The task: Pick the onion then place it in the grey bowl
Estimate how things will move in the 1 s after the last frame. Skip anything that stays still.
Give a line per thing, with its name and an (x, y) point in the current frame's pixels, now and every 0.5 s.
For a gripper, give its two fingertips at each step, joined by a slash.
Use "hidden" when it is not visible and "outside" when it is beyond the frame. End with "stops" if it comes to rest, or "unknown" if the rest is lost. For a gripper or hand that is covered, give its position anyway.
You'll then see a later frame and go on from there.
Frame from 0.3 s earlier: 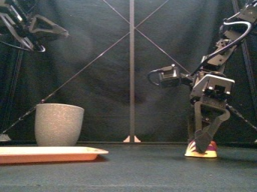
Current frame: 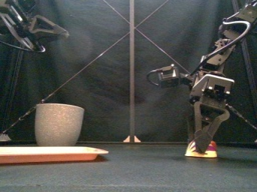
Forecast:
purple and yellow onion half: (202, 149) (184, 128) (115, 85)
right gripper: (202, 154)/(193, 150) (184, 131)/(177, 130) (111, 84)/(115, 87)

